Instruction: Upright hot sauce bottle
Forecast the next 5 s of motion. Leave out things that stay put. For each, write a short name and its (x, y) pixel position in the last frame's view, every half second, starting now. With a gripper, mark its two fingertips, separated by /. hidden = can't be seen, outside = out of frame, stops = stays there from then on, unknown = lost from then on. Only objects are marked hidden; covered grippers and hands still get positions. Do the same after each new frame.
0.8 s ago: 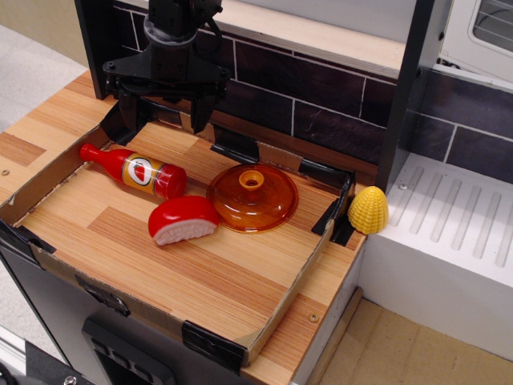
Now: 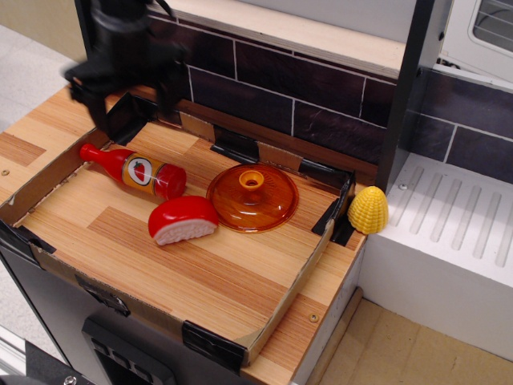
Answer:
red hot sauce bottle: (136, 171) (136, 171) (136, 171) (136, 171) (135, 172) (131, 159) (124, 136) (109, 114) (94, 93) (96, 95) (107, 111)
black robot gripper: (103, 129)/(167, 113) (84, 115)/(140, 90) (77, 138)/(121, 104) (80, 156)/(112, 123) (90, 171)/(110, 145) (90, 159)/(106, 137) (84, 129)/(99, 109) (68, 99)/(83, 80) (53, 68)/(67, 51) (61, 66)/(75, 49) (78, 82)/(91, 65)

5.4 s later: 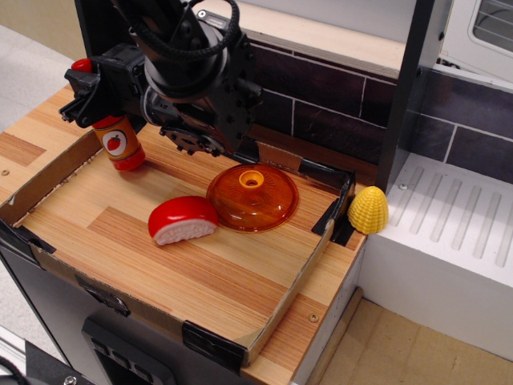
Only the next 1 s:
black robot gripper: (84, 94)/(97, 77) (82, 107)/(106, 80) (74, 96)/(111, 57)

